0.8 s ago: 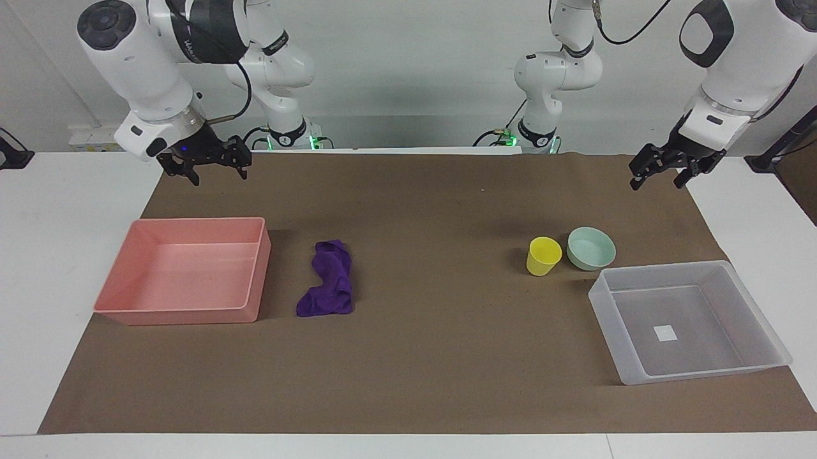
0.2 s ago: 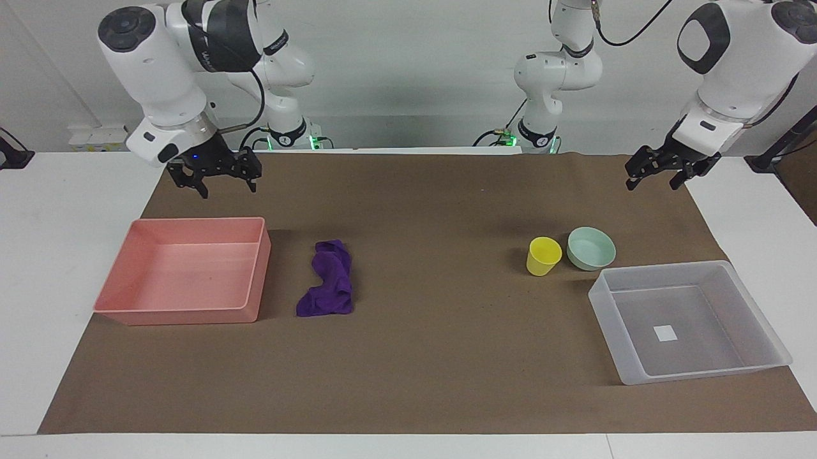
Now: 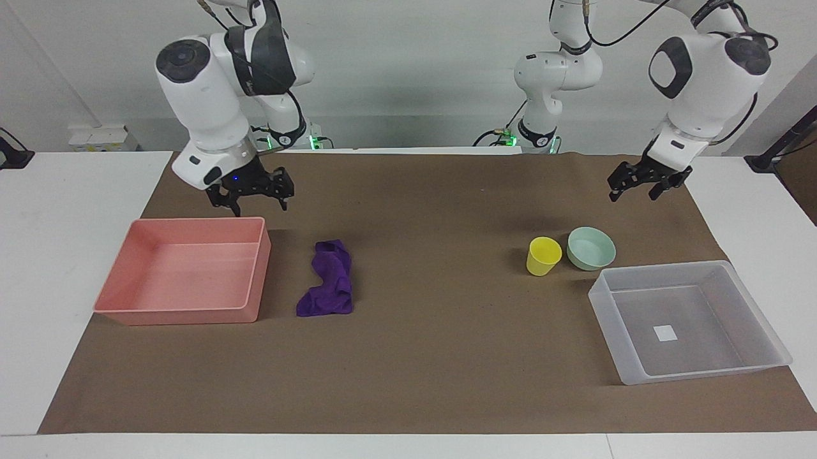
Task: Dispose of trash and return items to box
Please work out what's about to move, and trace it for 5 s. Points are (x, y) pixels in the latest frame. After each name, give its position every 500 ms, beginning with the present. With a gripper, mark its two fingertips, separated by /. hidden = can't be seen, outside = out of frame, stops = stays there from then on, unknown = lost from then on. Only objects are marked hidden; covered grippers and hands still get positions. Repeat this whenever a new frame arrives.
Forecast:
purple cloth: (329, 280) (329, 280) (328, 284) (325, 287) (299, 265) (253, 239) (211, 242) (204, 253) (212, 265) stops
pale green bowl: (591, 247) (591, 247) (594, 241) (625, 230) (652, 272) (664, 321) stops
yellow cup: (544, 256) (544, 256) (544, 256) (544, 256) (544, 256) (544, 256) (544, 256) (544, 256) (544, 256) (550, 258) (608, 267)
robot's left gripper: (614, 199)/(651, 197) (584, 229)/(613, 225) (598, 245)/(604, 244) (639, 225)/(640, 225) (688, 273)/(689, 273) (678, 318)/(681, 317) (682, 290)/(707, 282) (563, 253)/(595, 244) (548, 246)/(577, 237) (556, 252)/(562, 250) (614, 255)/(615, 255)
robot's right gripper: (240, 213)/(283, 207) (298, 262)/(335, 256) (315, 286)/(349, 280) (329, 290)/(336, 288) (302, 264)/(306, 264) (256, 234)/(260, 234) (194, 234)/(198, 234) (206, 257)/(210, 257) (200, 263)/(221, 262) (206, 253)/(245, 247) (224, 229)/(266, 222)

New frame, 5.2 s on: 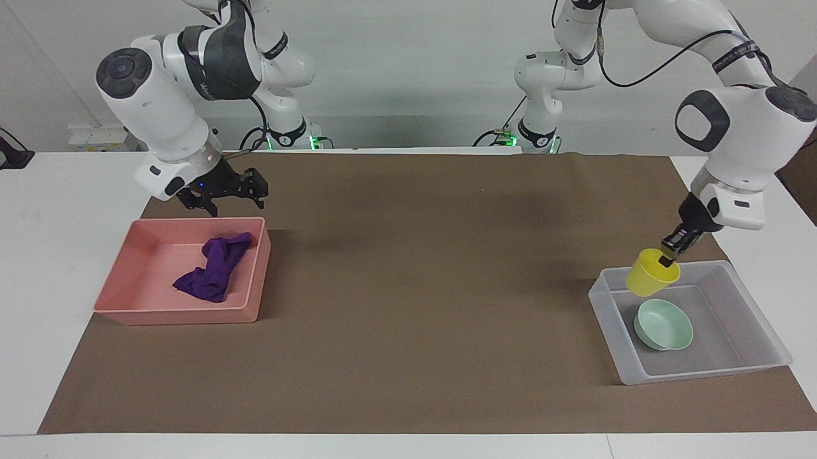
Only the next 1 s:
yellow cup: (651, 273) (663, 304) (666, 312)
robot's left gripper: (669, 264)/(670, 264) (683, 297)/(684, 297) (684, 286)/(699, 272)
robot's right gripper: (218, 212)/(260, 205) (207, 184)/(251, 177) (204, 179)/(249, 173)

